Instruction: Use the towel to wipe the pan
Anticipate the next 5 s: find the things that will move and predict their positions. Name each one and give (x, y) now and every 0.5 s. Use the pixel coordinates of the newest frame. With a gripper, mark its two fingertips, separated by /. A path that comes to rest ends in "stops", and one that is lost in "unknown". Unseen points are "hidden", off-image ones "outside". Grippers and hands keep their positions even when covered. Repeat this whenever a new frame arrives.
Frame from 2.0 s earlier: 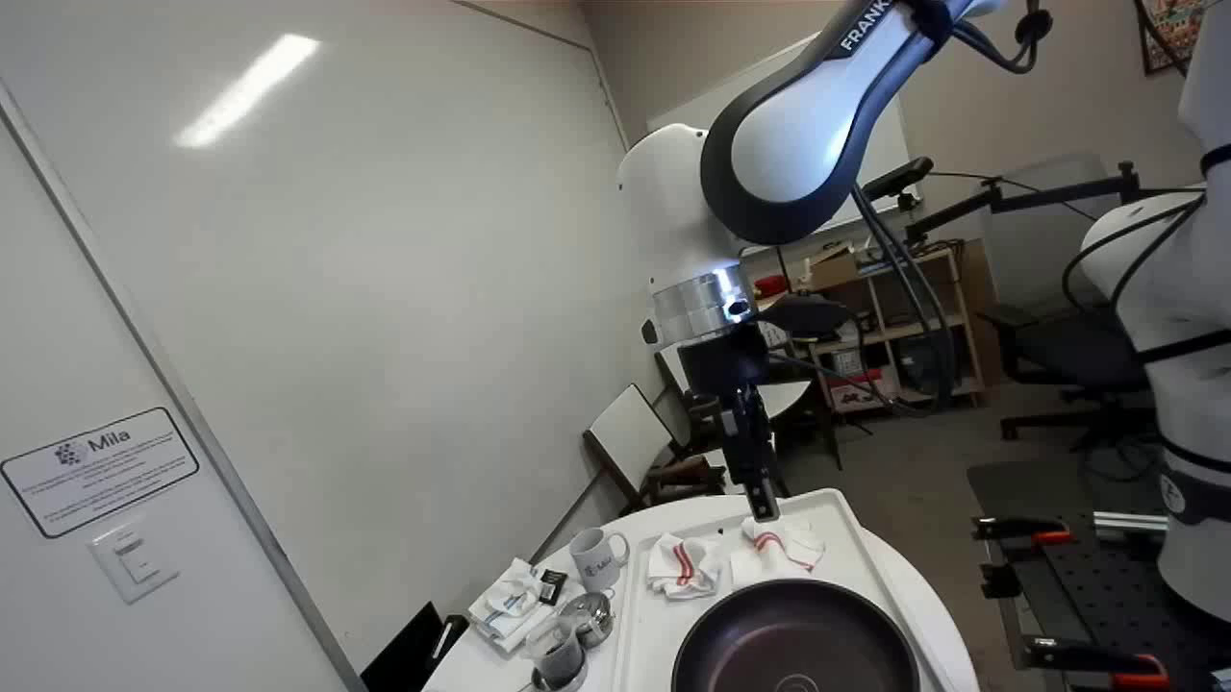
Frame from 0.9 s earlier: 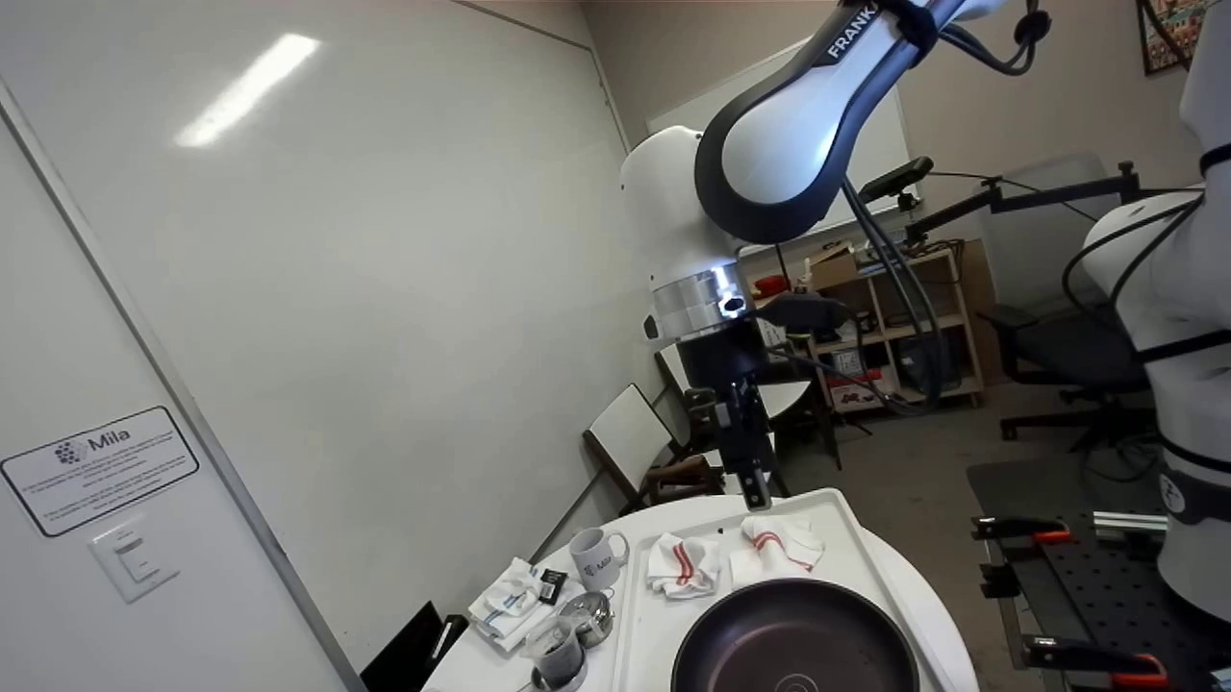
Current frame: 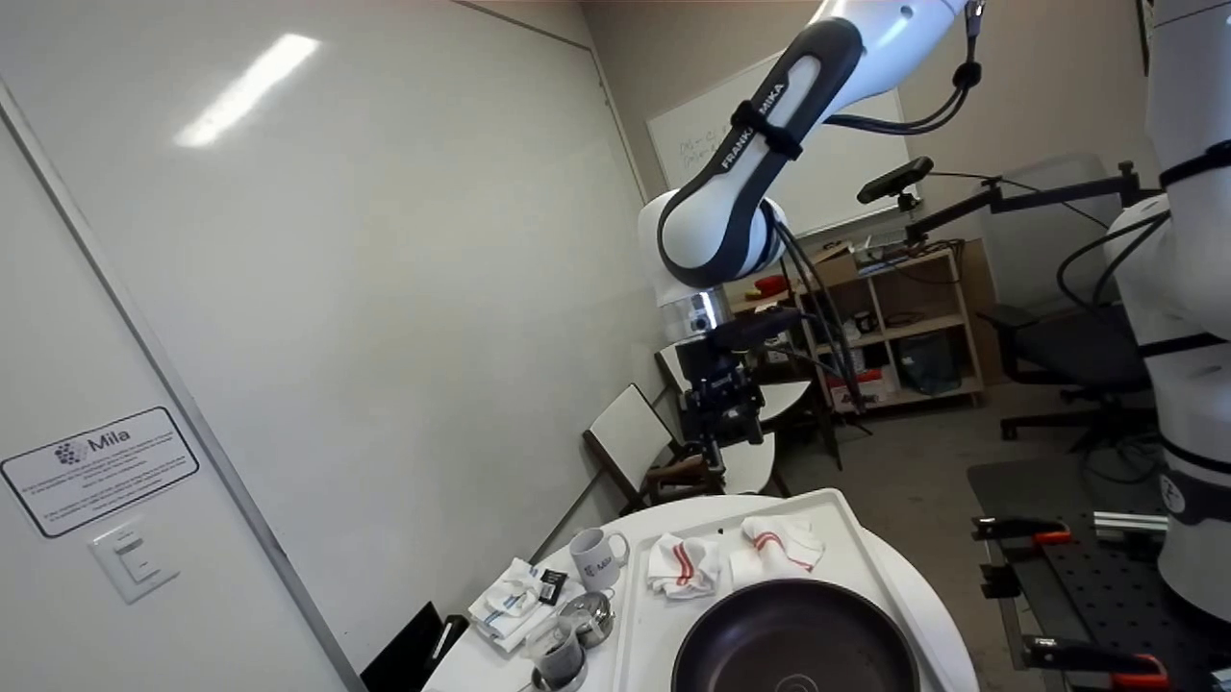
gripper: (754, 443)/(717, 468) (744, 453)/(699, 477) (743, 470)/(696, 493) (733, 473)/(689, 497) (713, 480)/(673, 504) (704, 483)/(666, 508) (706, 483)/(669, 508) (709, 483)/(674, 509) (700, 496)/(668, 522) (692, 512)/(661, 538) (697, 532)/(666, 558)

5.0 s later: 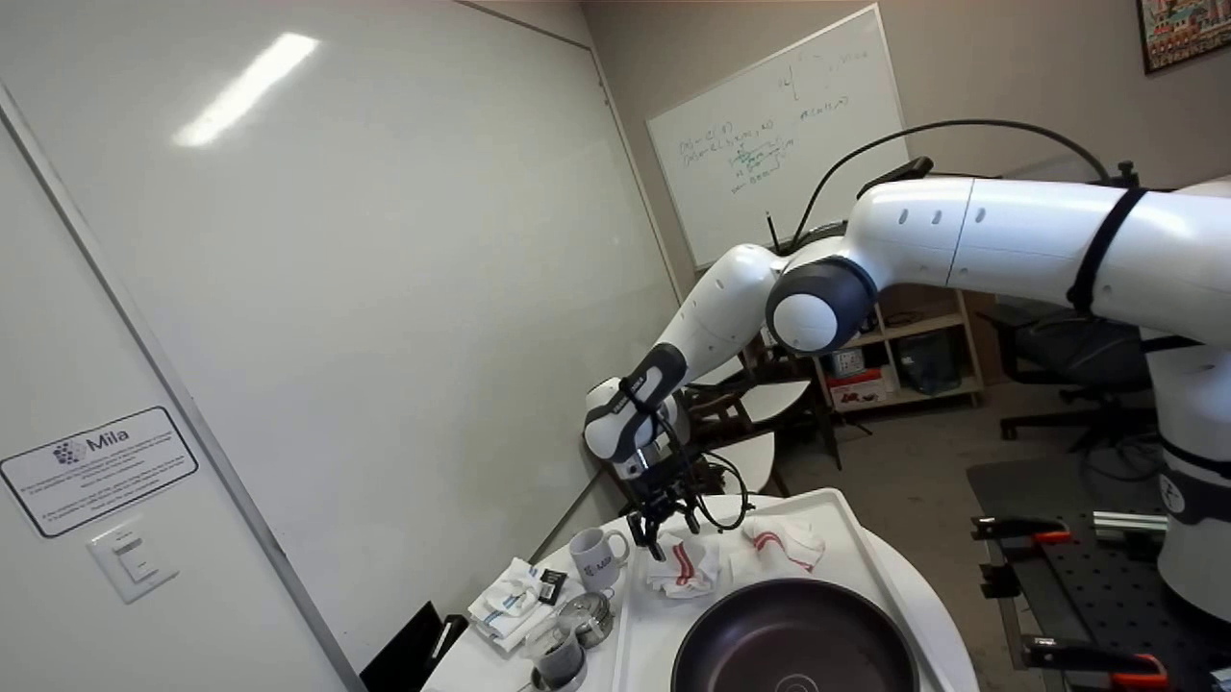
white towel with red stripes: (683, 565) (683, 565) (683, 565) (683, 566) (681, 566) (664, 552) (630, 521) (618, 509) (627, 517) (641, 533) (666, 536)
gripper: (697, 532)/(666, 558) (702, 540)/(671, 567) (710, 542)/(679, 569) (714, 549)/(689, 571) (706, 558)/(700, 564) (690, 546)/(684, 550) (644, 504)/(638, 508) (635, 501)/(629, 505) (647, 509)/(641, 514) (661, 526)/(655, 531) (682, 528)/(675, 534)

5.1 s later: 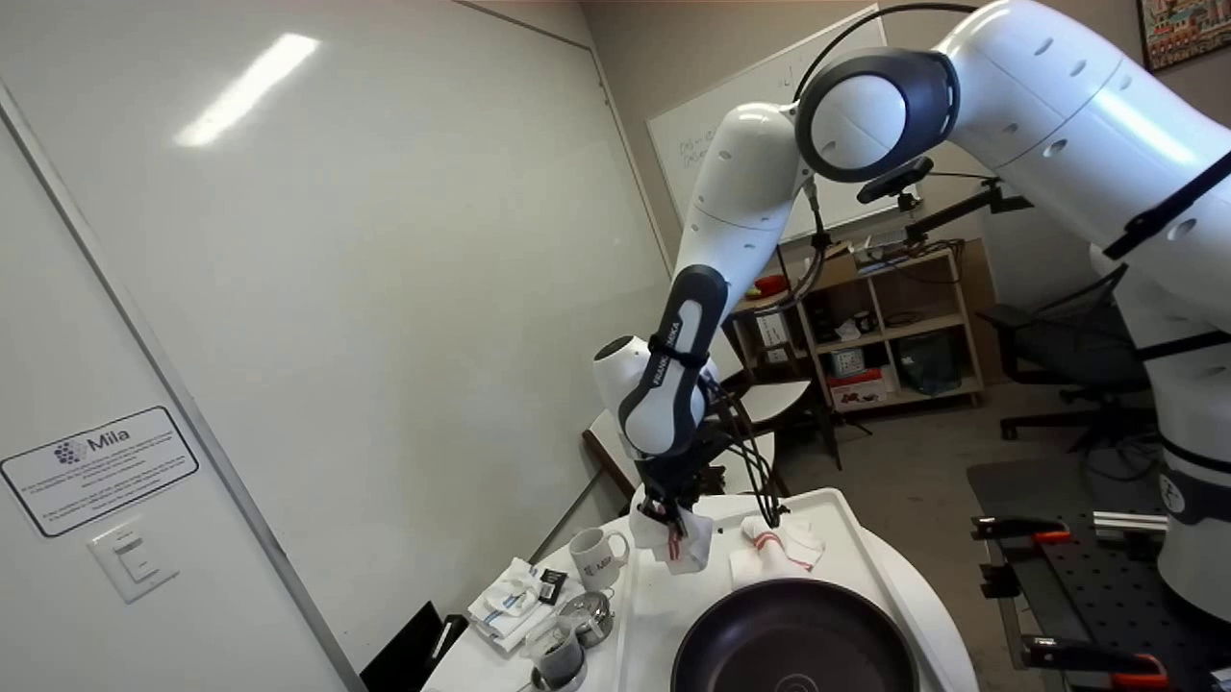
white towel with red stripes: (673, 536) (677, 538) (680, 566) (698, 609) (737, 638) (762, 654) (763, 661) (762, 667) (762, 674) (762, 681) (764, 690)
gripper: (690, 527)/(683, 533) (695, 526)/(689, 531) (696, 556)/(690, 563) (717, 604)/(712, 612) (757, 624)/(753, 633) (786, 647)/(783, 657) (786, 662)/(784, 671) (785, 670)/(783, 679) (784, 670)/(782, 679) (783, 684)/outside outside

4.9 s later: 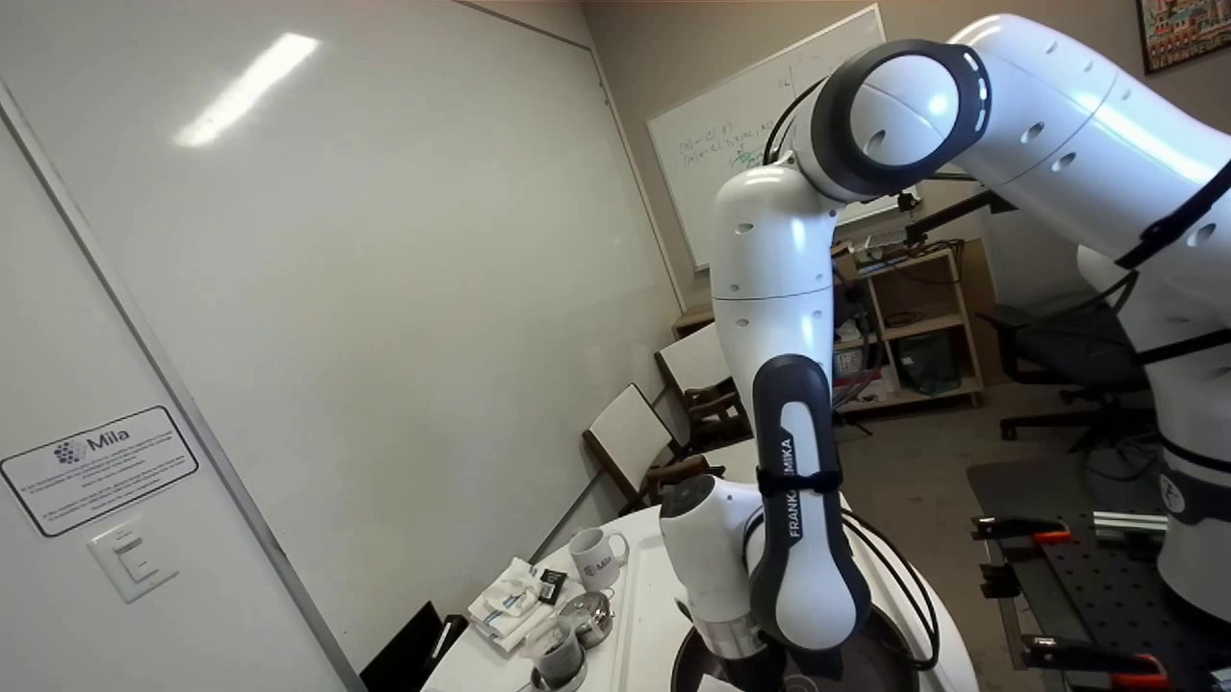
white towel with red stripes: (764, 690) (764, 690) (765, 672) (770, 650) (784, 646) (805, 654) (825, 661) (824, 650) (816, 633) (796, 622) (769, 640)
gripper: outside outside outside (793, 640)/(790, 650) (796, 658)/(795, 669) outside outside (860, 643)/(859, 654) (852, 633)/(851, 644) (812, 626)/(810, 636) (782, 646)/(781, 656)

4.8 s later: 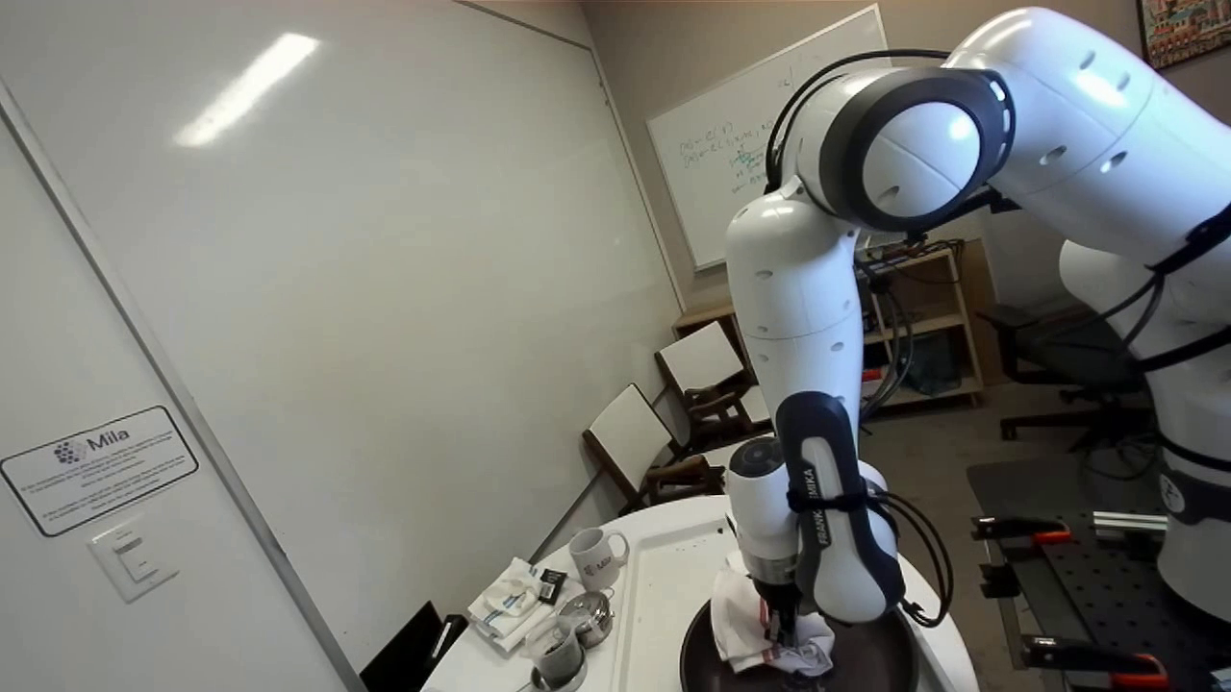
white towel with red stripes: (771, 625) (766, 663) (807, 678) (829, 659) (810, 635) (780, 601) (750, 567) (719, 534) (689, 507) (666, 500) (665, 529)
gripper: (789, 634)/(787, 643) (786, 672)/(785, 683) outside (859, 667)/(860, 679) (826, 629)/(826, 639) (783, 582)/(780, 590) (772, 572)/(769, 579) (754, 556)/(751, 563) (705, 503)/(701, 508) (686, 497)/(680, 501) (683, 523)/(677, 528)

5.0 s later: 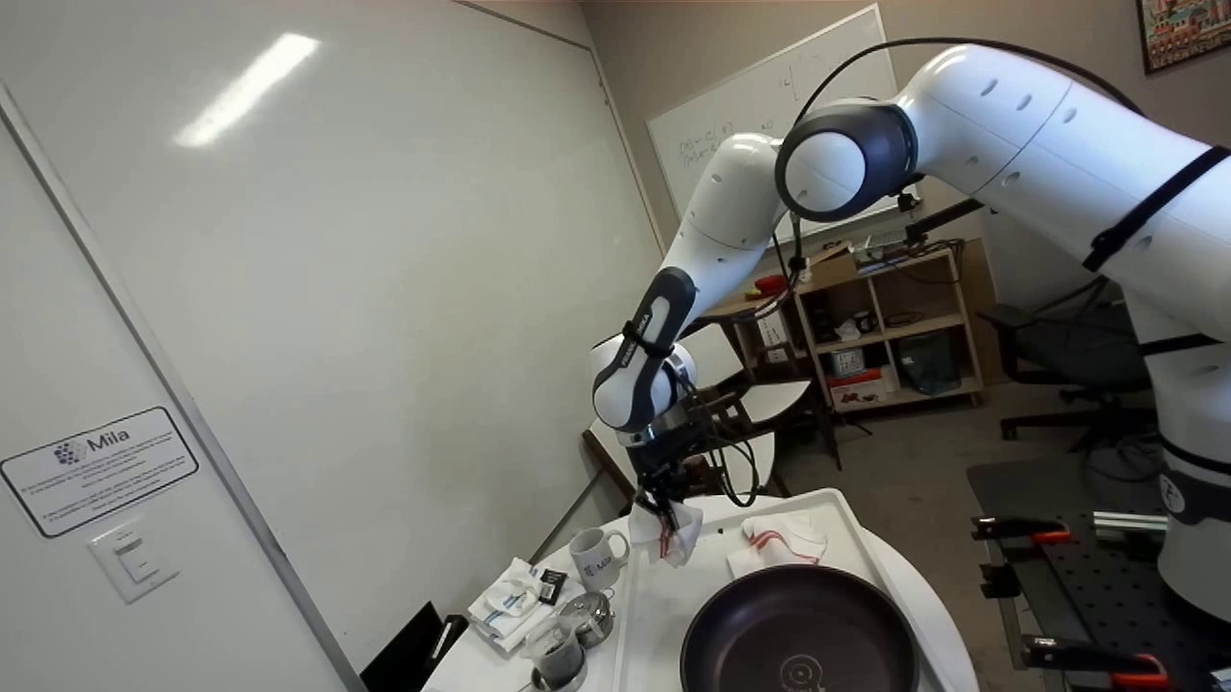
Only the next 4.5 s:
white towel with red stripes: (665, 529) (667, 543) (678, 547) (689, 550) (694, 558) (700, 565) stops
gripper: (683, 523)/(677, 528) (686, 536)/(680, 541) (697, 528)/(694, 534) (706, 531)/(706, 537) (715, 546)/(717, 552) (719, 552)/(722, 558) (710, 541)/(722, 564) (698, 528)/(713, 560) (679, 492)/(686, 526) (680, 462)/(671, 497)

